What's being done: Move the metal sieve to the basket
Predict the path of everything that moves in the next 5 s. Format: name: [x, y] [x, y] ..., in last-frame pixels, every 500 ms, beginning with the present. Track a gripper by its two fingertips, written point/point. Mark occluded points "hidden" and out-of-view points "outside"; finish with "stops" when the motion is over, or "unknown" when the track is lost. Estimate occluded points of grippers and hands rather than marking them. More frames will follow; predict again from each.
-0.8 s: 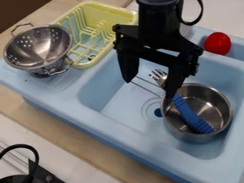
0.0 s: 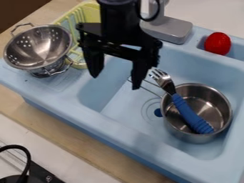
metal sieve: [39, 50] [39, 50] [39, 50] [39, 50] [39, 50] [39, 51] [37, 52] [38, 48] [50, 33] [60, 21] [71, 22]
black robot gripper: [95, 78]/[135, 89] [73, 45]/[117, 55] [52, 32]/[96, 39] [40, 36]/[83, 40] [44, 51]/[85, 55] [51, 64]/[79, 69] [55, 62]/[71, 66] [60, 55]/[67, 58] [70, 42]/[75, 45] [78, 32]/[83, 35] [88, 35]/[92, 38]

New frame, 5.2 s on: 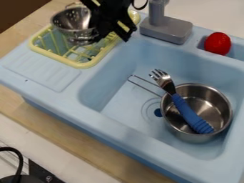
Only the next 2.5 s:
metal sieve: [76, 24] [70, 33] [72, 38] [75, 41] stops
black robot gripper: [93, 37]/[96, 41] [83, 45]/[90, 50] [77, 45]/[93, 53] [70, 37]/[97, 46] [76, 36]/[107, 43] [83, 36]/[116, 43]

